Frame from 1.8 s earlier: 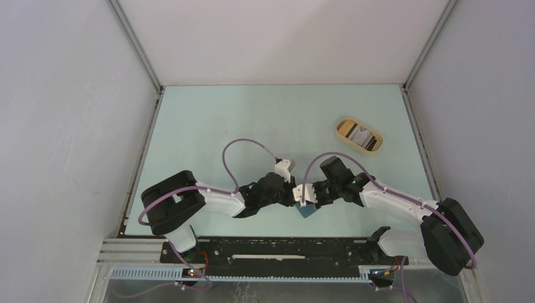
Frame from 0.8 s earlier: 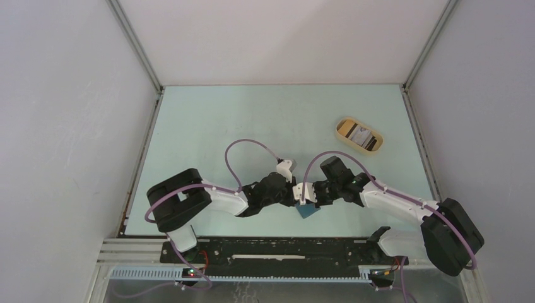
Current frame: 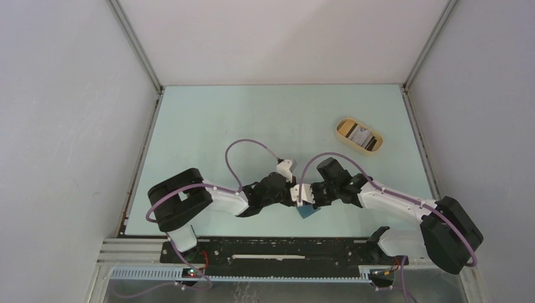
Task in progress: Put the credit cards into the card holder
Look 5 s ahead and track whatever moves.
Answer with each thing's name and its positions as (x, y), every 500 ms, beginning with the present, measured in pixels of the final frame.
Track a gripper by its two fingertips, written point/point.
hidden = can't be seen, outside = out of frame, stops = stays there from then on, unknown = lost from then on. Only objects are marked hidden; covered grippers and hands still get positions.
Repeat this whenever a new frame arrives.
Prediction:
robot's left gripper: (303, 196)/(303, 196) (303, 196)/(303, 196) (301, 195)/(301, 195) (297, 194)/(297, 194) (287, 193)/(287, 193) (258, 176)/(272, 183) (241, 176)/(260, 185) (221, 164)/(244, 173) (211, 163)/(235, 170) stops
robot's right gripper: (308, 201)/(308, 201) (307, 201)/(307, 201) (305, 201)/(305, 201) (305, 201)/(305, 201) (311, 203)/(309, 193) (328, 190)/(332, 168) (339, 171)/(353, 154) (343, 160)/(360, 148) stops

